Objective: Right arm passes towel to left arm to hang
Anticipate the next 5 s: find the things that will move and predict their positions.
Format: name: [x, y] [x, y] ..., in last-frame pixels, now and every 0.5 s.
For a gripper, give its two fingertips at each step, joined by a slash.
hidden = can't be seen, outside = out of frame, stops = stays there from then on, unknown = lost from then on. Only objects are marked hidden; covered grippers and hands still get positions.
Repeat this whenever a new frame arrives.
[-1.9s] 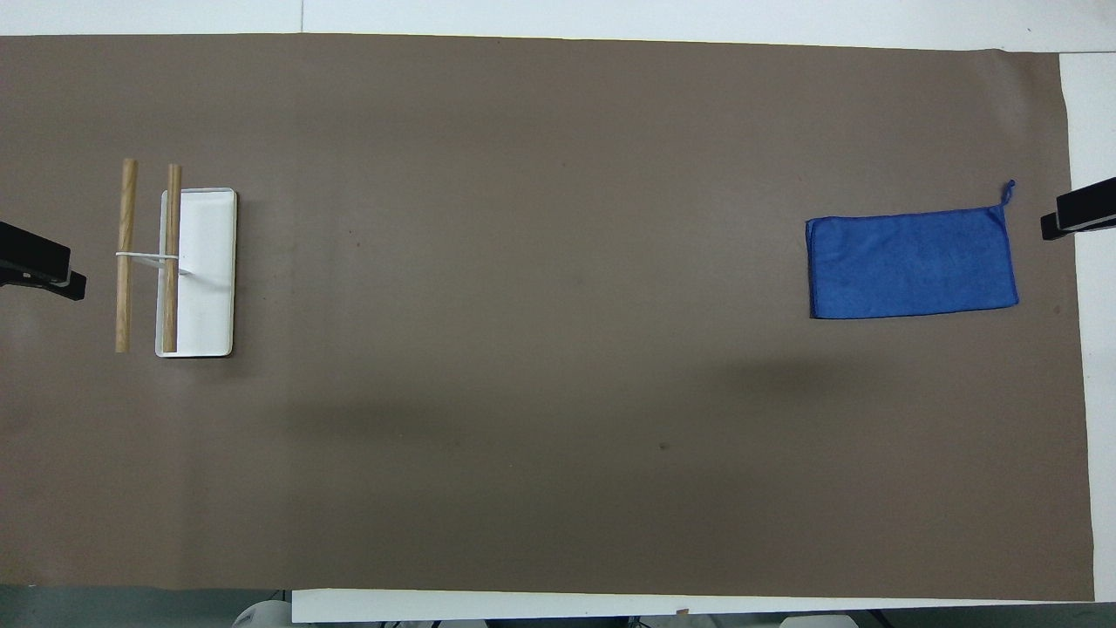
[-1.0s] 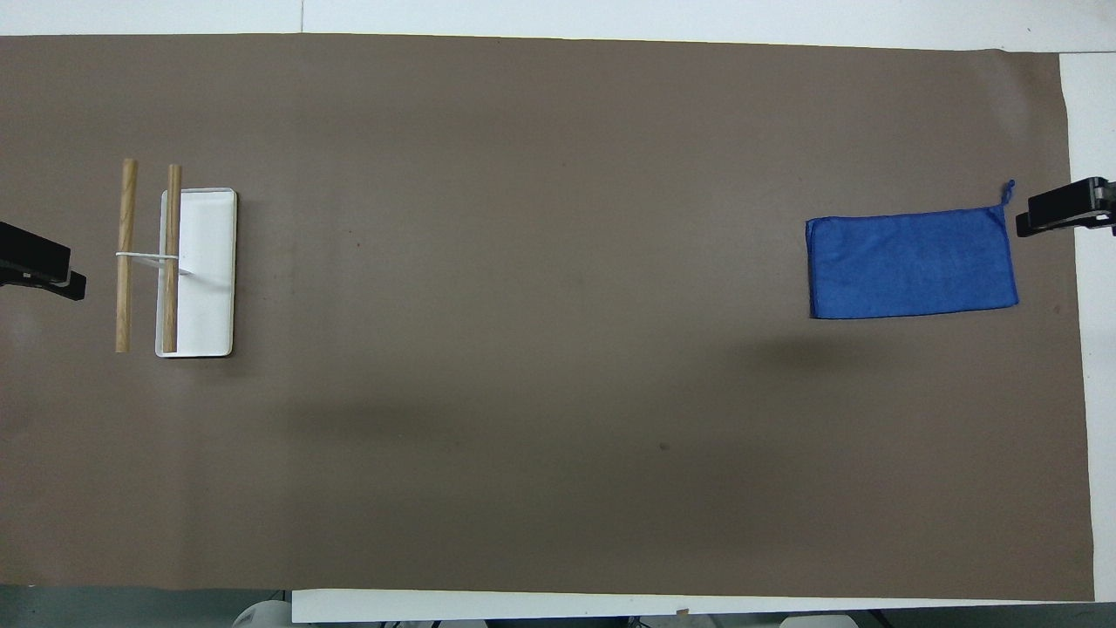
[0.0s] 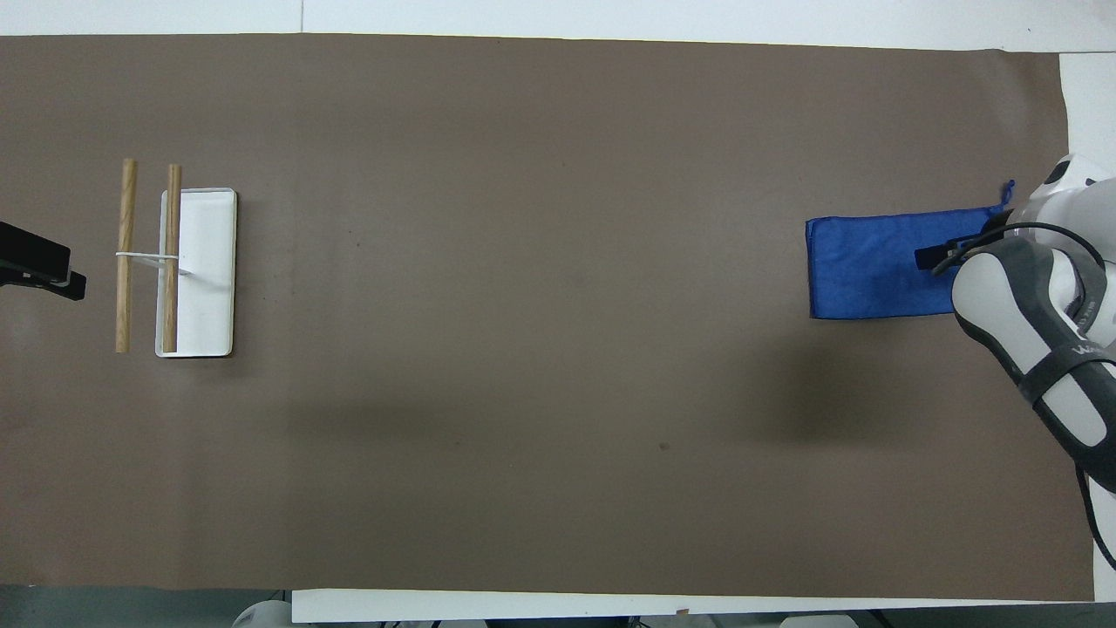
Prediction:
blue towel: [912, 263] [912, 263] [912, 262] [865, 265] [766, 287] [610, 289] [450, 283] [334, 305] [302, 335] stops
robot's left gripper: [72, 288]/outside [72, 288]/outside [72, 288]/outside [72, 288]/outside [72, 288]/outside [76, 288]/outside [153, 225]/[105, 300] [227, 191]/[224, 276] [262, 221]/[256, 303] [267, 250]/[254, 331] [267, 263]/[251, 344]
robot's right gripper: [979, 244]/[917, 257] [964, 255]/[909, 268] [937, 259]/[923, 263] [904, 262]/[902, 263] [811, 262]/[808, 262] [628, 272]/[626, 269] [488, 249]/[487, 245] [371, 280]/[370, 276] [342, 311]/[340, 307] stops

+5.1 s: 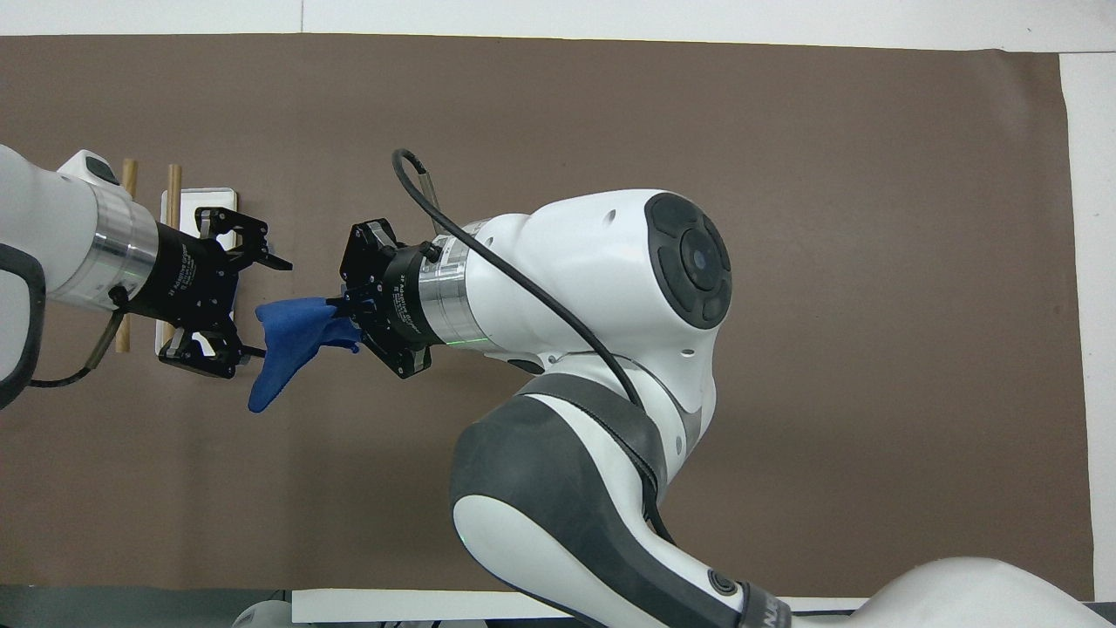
blue towel: [298, 338] [296, 333] [297, 331] [298, 331] [302, 328] [305, 318] [281, 292] [215, 261] [154, 238] [118, 231] [112, 241]
robot's left gripper: [278, 268]/[260, 348] [296, 281]/[282, 346] [298, 314]/[298, 316] [298, 313]/[298, 315] [298, 311]/[297, 313] [297, 305]/[297, 307] [250, 266]/[249, 268] [151, 225]/[151, 227] [82, 200]/[82, 202] [28, 193]/[28, 195] [12, 210]/[12, 212]
robot's right gripper: [337, 309]/[336, 305] [337, 303]/[335, 299] [337, 301]/[336, 297] [338, 299]/[336, 295] [338, 299]/[337, 295] [353, 329]/[329, 260] [495, 293]/[432, 241] [786, 231]/[714, 218] [1008, 219]/[932, 203] [1112, 208]/[1019, 198] outside/[1038, 217]

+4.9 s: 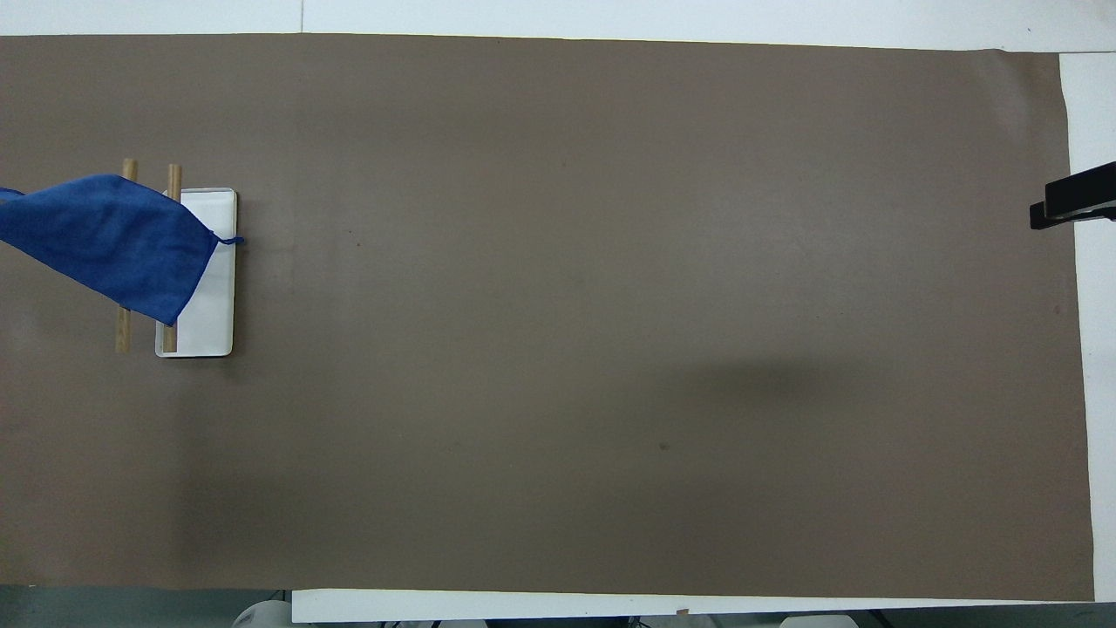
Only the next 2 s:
blue towel: [110, 241] [130, 244] [154, 246] stops
robot's left gripper: [7, 207]/[7, 209] [35, 228]/[35, 231] [2, 215]/outside outside [4, 260]/outside

